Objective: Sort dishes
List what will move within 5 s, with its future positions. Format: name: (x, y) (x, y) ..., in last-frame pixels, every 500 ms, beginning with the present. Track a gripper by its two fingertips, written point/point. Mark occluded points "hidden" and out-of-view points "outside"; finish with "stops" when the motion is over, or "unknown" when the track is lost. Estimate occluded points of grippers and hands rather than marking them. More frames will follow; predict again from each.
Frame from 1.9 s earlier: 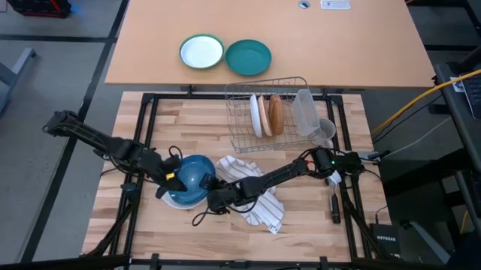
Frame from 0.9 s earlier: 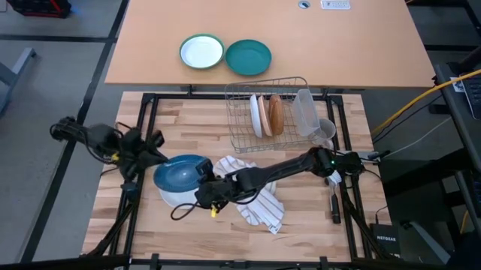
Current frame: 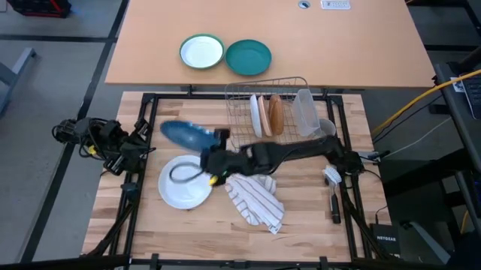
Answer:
blue plate with white underside: (189, 136) (211, 125) (233, 114) (250, 106) (248, 109) (245, 112) stops
robot's left gripper: (149, 149)/(149, 149) (160, 157)/(160, 157) (181, 165)/(181, 165) stops
robot's right gripper: (203, 151)/(204, 150) (228, 112)/(228, 111) (239, 103)/(240, 103) (248, 107)/(248, 107) (242, 120)/(243, 119) (242, 120)/(243, 120) (243, 115)/(244, 115) (244, 113)/(244, 113) (247, 114)/(248, 113) (247, 113)/(247, 112) (242, 117)/(246, 114)

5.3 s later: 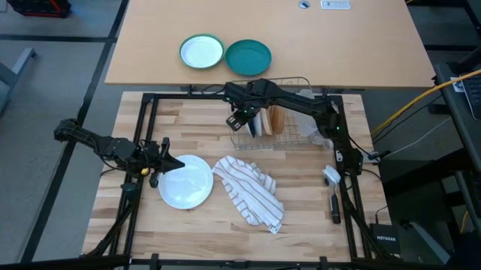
robot's left gripper: (185, 165)/(185, 165) (185, 166)/(185, 166) (185, 166)/(185, 166) (185, 166)/(185, 166) (185, 166)/(185, 166) (185, 166)/(185, 166) (185, 166)/(185, 166) (185, 165)/(185, 165) (185, 167)/(185, 167) (182, 177)/(182, 178) (179, 199)/(174, 205)
robot's right gripper: (242, 118)/(246, 114) (245, 119)/(248, 114) (246, 119)/(249, 114) (245, 120)/(248, 115) (247, 119)/(250, 114) (247, 121)/(250, 116) (247, 129)/(252, 119) (251, 123)/(255, 112) (249, 129)/(252, 116) (222, 167)/(221, 152) (222, 183)/(218, 169)

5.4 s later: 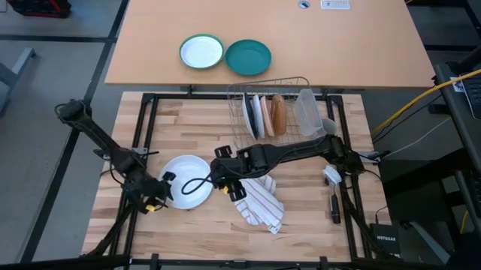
large white plate: (186, 181) (189, 176) (193, 172) (195, 170) (195, 165) (193, 157) (195, 164) (194, 168) (196, 170) (198, 171) (200, 173)
robot's left gripper: (173, 202)/(168, 208) (176, 195)/(172, 201) (180, 185)/(178, 192) (182, 183)/(180, 189) (184, 181)/(182, 187) (184, 178)/(184, 180) (188, 185)/(188, 186) (189, 187)/(189, 187) (190, 187)/(190, 187) (192, 190)/(192, 190) (195, 192)/(195, 192)
robot's right gripper: (222, 183)/(218, 169) (220, 179)/(216, 165) (216, 180)/(213, 167) (213, 183)/(210, 172) (208, 187)/(206, 176) (204, 184)/(202, 176) (203, 176)/(200, 167) (212, 186)/(207, 178) (210, 195)/(205, 187) (207, 195)/(202, 187) (207, 193)/(202, 185)

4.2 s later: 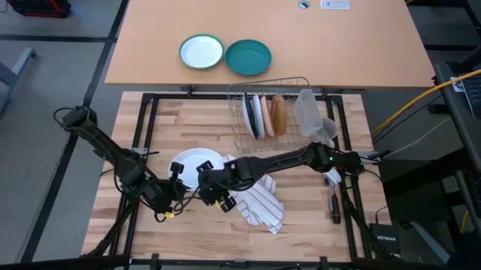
large white plate: (197, 170) (199, 172) (200, 174) (201, 176) (201, 178) (201, 178) (201, 163) (207, 146) (221, 131) (234, 115) (242, 109)
robot's left gripper: (191, 188)/(191, 188) (193, 191)/(193, 191) (195, 193)/(195, 193) (194, 195)/(194, 195) (194, 194)/(194, 196) (187, 190)/(186, 196) (163, 171)/(162, 173) stops
robot's right gripper: (209, 195)/(203, 187) (207, 195)/(202, 187) (207, 193)/(202, 185) (205, 190)/(203, 187) (205, 190)/(203, 187) (205, 190)/(204, 187) (202, 180)/(201, 176) (206, 139)/(206, 136) (225, 112)/(227, 110) (228, 103)/(231, 101) (235, 101)/(238, 100)

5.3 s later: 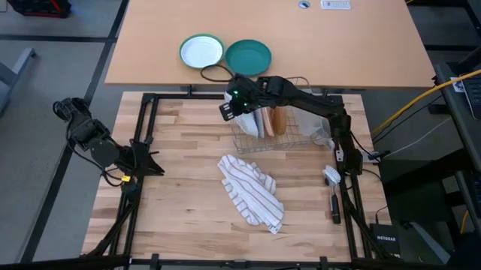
robot's left gripper: (165, 173)/(164, 174) (166, 174)/(166, 176) (166, 174)/(166, 176) (166, 174)/(166, 176) (166, 174)/(166, 176) (166, 174)/(166, 176) (166, 174)/(166, 176) (168, 172)/(167, 174) (168, 171)/(167, 173) (168, 171)/(168, 172) (169, 154)/(169, 156)
robot's right gripper: (232, 108)/(235, 107) (234, 106)/(236, 105) (233, 107)/(236, 106) (231, 106)/(235, 104) (228, 112)/(235, 109) (229, 115)/(237, 110) (234, 112)/(242, 107) (235, 105)/(243, 99) (239, 97)/(246, 90) (257, 97)/(263, 89) (258, 86)/(264, 77)

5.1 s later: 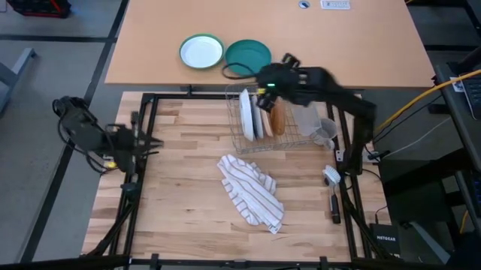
robot's left gripper: (166, 145)/(166, 147) (149, 125)/(149, 126) (159, 137)/(159, 139) (168, 147)/(168, 148) (181, 160)/(181, 162) (185, 147)/(185, 148) (179, 139)/(180, 140) (180, 143)/(181, 144) stops
robot's right gripper: (262, 84)/(268, 74) (296, 99)/(303, 86) (293, 136)/(299, 125) (297, 151)/(302, 142) (271, 177)/(274, 166) (265, 165)/(265, 154) (288, 148)/(291, 137) (292, 156)/(294, 146) stops

